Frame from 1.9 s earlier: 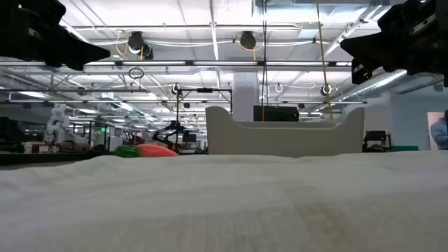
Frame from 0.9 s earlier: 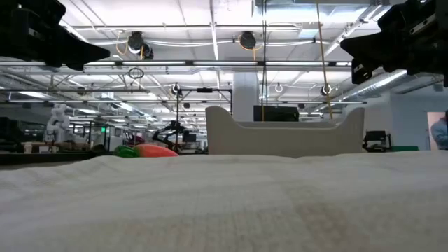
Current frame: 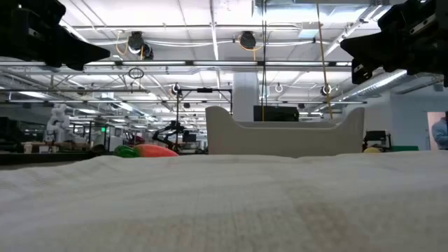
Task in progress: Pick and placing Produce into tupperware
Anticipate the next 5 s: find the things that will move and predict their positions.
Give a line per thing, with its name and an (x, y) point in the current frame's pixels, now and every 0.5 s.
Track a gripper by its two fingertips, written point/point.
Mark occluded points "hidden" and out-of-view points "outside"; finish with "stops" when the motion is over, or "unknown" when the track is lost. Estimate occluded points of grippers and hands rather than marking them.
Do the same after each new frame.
yellow toy lemon: (372, 154) (375, 154) (375, 154) (374, 154) (377, 154) (382, 154) (386, 154) stops
robot's left gripper: (110, 54)/(109, 54) (109, 54)/(109, 54) (110, 54)/(109, 54) (109, 54)/(109, 54) (110, 51)/(109, 50) (111, 42)/(110, 41) (116, 54)/(116, 54) (130, 53)/(130, 53) (137, 47)/(137, 46) (144, 49)/(144, 49) (158, 57)/(158, 53)

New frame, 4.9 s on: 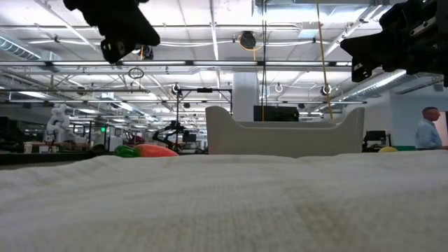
robot's left gripper: (159, 44)/(159, 41) (156, 96)/(159, 75) (139, 118)/(143, 96) (153, 117)/(158, 104) (158, 125)/(166, 117) (166, 126)/(175, 117) (159, 139)/(170, 137) (159, 138)/(171, 137) (156, 149)/(167, 147) (153, 164)/(164, 164) (155, 165)/(160, 164)

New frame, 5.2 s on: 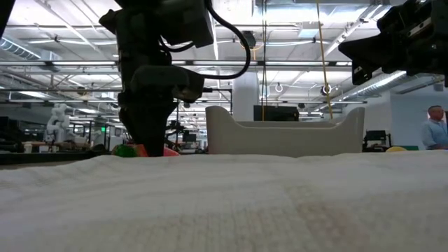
orange toy carrot: (145, 155) (142, 137) (141, 118) (140, 100) (176, 83) (219, 77) (258, 85) (279, 100) (274, 128) (270, 143) (269, 138)
robot's left gripper: (155, 165)/(159, 164) (150, 141)/(153, 139) (150, 103)/(153, 99) (145, 103)/(147, 100) (181, 86)/(183, 80) (224, 83)/(224, 76) (262, 90)/(261, 85) (283, 102)/(284, 99) (277, 130)/(280, 128) (270, 140)/(276, 139) (267, 138)/(275, 138)

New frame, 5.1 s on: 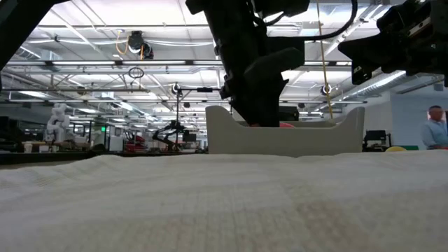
orange toy carrot: (269, 136) (270, 141) (271, 147) (272, 151) hidden hidden hidden hidden hidden hidden hidden
robot's left gripper: (268, 136)/(275, 138) (266, 153)/(272, 156) (268, 155)/(275, 157) (266, 156)/(274, 158) (266, 157)/(274, 159) (266, 156)/(274, 159) (266, 157)/(275, 159) (264, 155)/(273, 157) (258, 140)/(264, 143) (261, 97)/(263, 95) (256, 55)/(256, 55)

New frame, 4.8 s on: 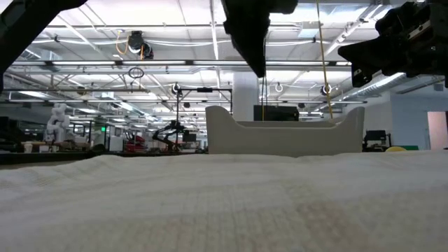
robot's left gripper: (260, 75)/(260, 75) (246, 17)/(246, 17) outside outside outside outside outside (135, 46)/(135, 46) (132, 61)/(132, 61) stops
robot's right gripper: (339, 57)/(339, 57) (339, 57)/(339, 57) (339, 60)/(339, 60) (339, 61)/(339, 61) (339, 61)/(339, 61) (339, 61)/(339, 61) (339, 61)/(339, 61) (339, 50)/(339, 50) (331, 53)/(331, 53) (321, 58)/(321, 58) (332, 48)/(331, 50)

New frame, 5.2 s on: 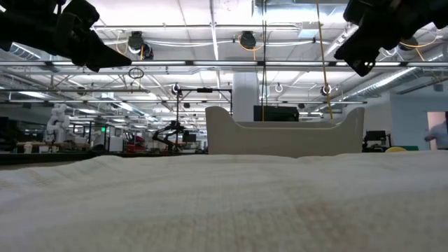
robot's right gripper: (336, 52)/(335, 55) (365, 72)/(365, 76) (381, 62)/(381, 66) (393, 84)/(393, 86) (385, 81)/(385, 86) (396, 100)/(395, 110) (403, 109)/(400, 126) (410, 125)/(407, 143) (424, 147)/(416, 160) (432, 169)/(422, 174) (414, 164)/(411, 167)

